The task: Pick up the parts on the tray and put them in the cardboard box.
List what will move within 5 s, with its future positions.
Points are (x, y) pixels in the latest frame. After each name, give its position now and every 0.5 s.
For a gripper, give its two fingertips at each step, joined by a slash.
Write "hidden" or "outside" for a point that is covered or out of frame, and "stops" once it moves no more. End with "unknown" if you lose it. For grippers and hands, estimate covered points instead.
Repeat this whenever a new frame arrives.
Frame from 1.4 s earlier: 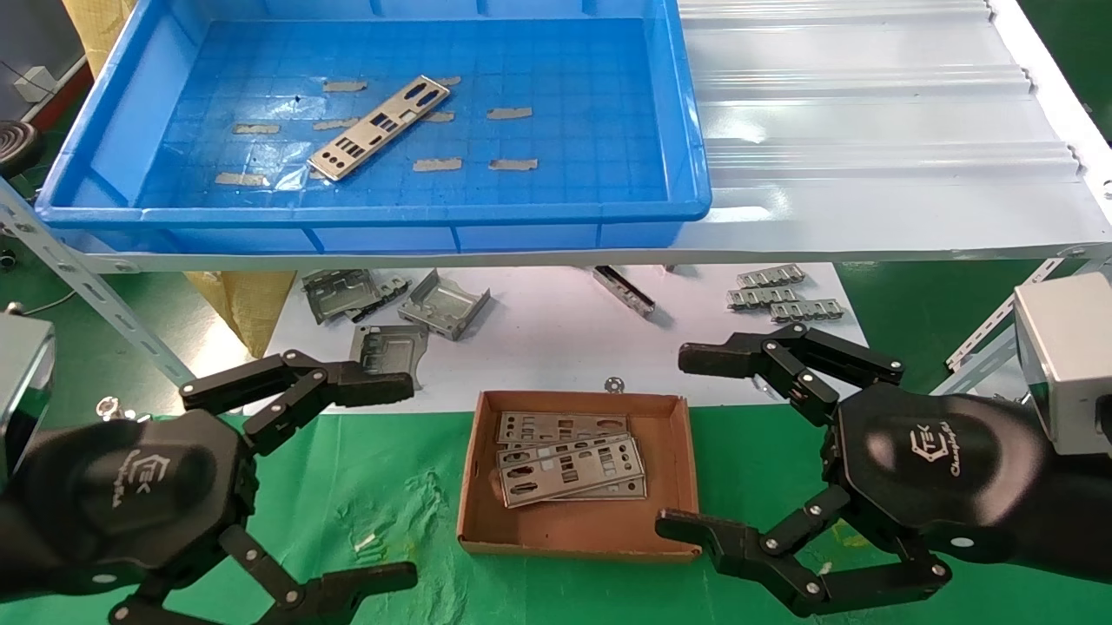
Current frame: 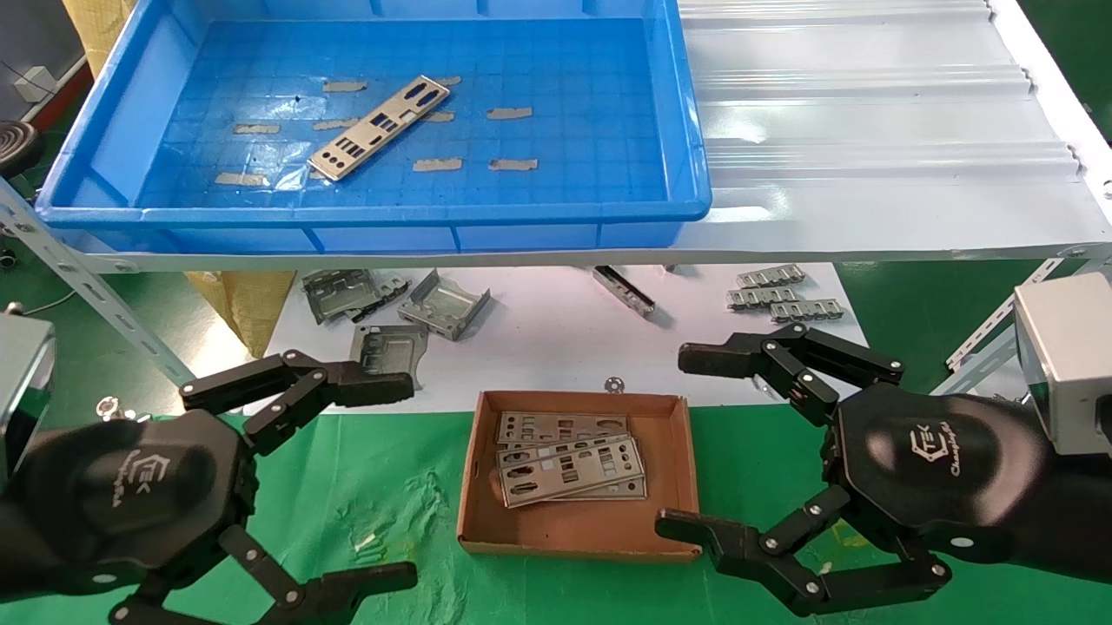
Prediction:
robot's left gripper: (402, 557)/(401, 406) (402, 557)/(401, 406) (402, 557)/(401, 406) (402, 557)/(401, 406) (405, 488)/(399, 349) (439, 165)/(401, 89) (441, 113)/(392, 62) (433, 143)/(386, 93) (429, 152)/(381, 105) (426, 156)/(380, 112) (427, 153)/(391, 120)
robot's right gripper: (668, 523)/(679, 357) (659, 510)/(671, 364) (644, 474)/(653, 387) (639, 440)/(642, 415) (640, 431)/(641, 423) (640, 431)/(640, 423) (640, 432)/(641, 423) (640, 449)/(644, 407) (648, 485)/(658, 379) (664, 517)/(675, 360) (668, 524)/(679, 356)

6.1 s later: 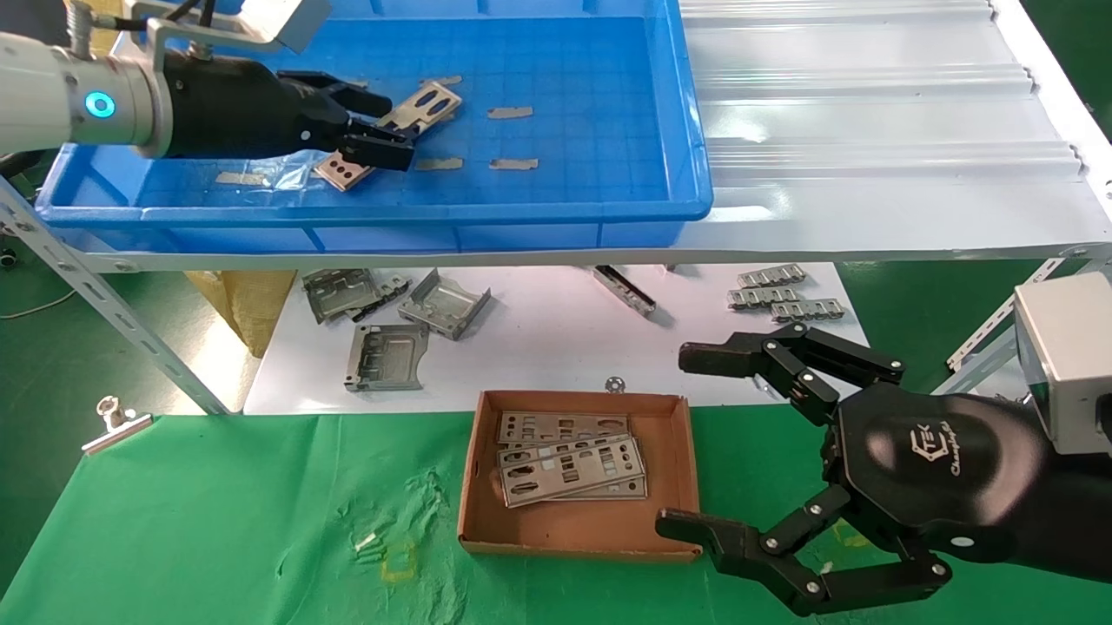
perforated metal I/O plate: (387, 134) (424, 95) (474, 266) (549, 414) (574, 468) stops
robot's left gripper: (430, 112)/(413, 95) (470, 106)/(456, 81) (503, 272)/(503, 237) (563, 447)/(565, 416) (582, 485)/(581, 458) (584, 467)/(581, 433) (597, 500)/(594, 436) (595, 508)/(589, 424) (579, 490)/(568, 401) (535, 471)/(522, 377) (474, 480)/(462, 370)

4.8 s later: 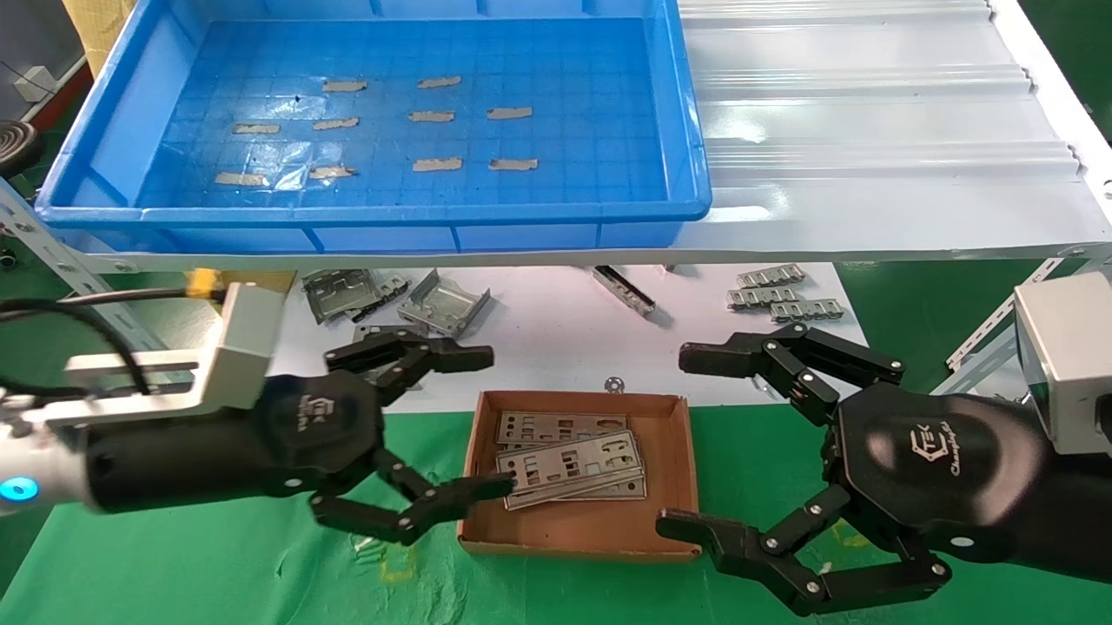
robot's left gripper: (500, 472)/(487, 370) (434, 510)/(427, 382) (396, 571)/(398, 414) (399, 563)/(399, 409) stops

